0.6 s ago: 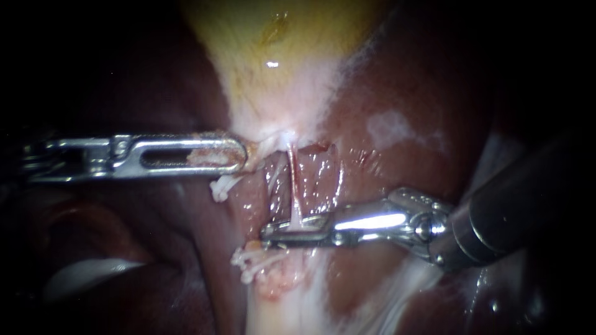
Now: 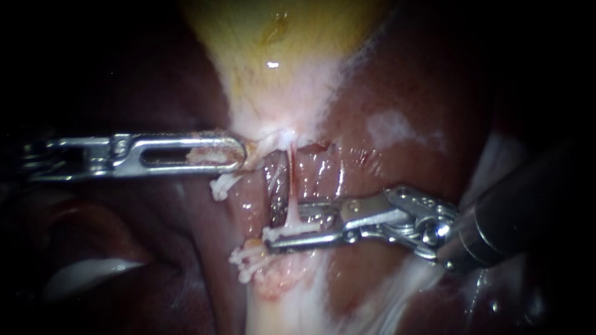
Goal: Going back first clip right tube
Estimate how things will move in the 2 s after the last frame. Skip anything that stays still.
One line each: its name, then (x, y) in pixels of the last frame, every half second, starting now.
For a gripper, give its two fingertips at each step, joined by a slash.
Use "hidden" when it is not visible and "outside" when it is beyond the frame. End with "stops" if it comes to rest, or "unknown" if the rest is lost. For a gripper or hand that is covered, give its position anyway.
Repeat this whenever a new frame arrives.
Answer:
left gripper: (246, 156)/(243, 149) (245, 156)/(242, 148) (249, 156)/(246, 148) (262, 156)/(259, 148) (275, 156)/(272, 149)
right gripper: (276, 210)/(269, 247) (308, 193)/(305, 240) (332, 181)/(331, 235) (341, 174)/(342, 230) (350, 167)/(354, 226)

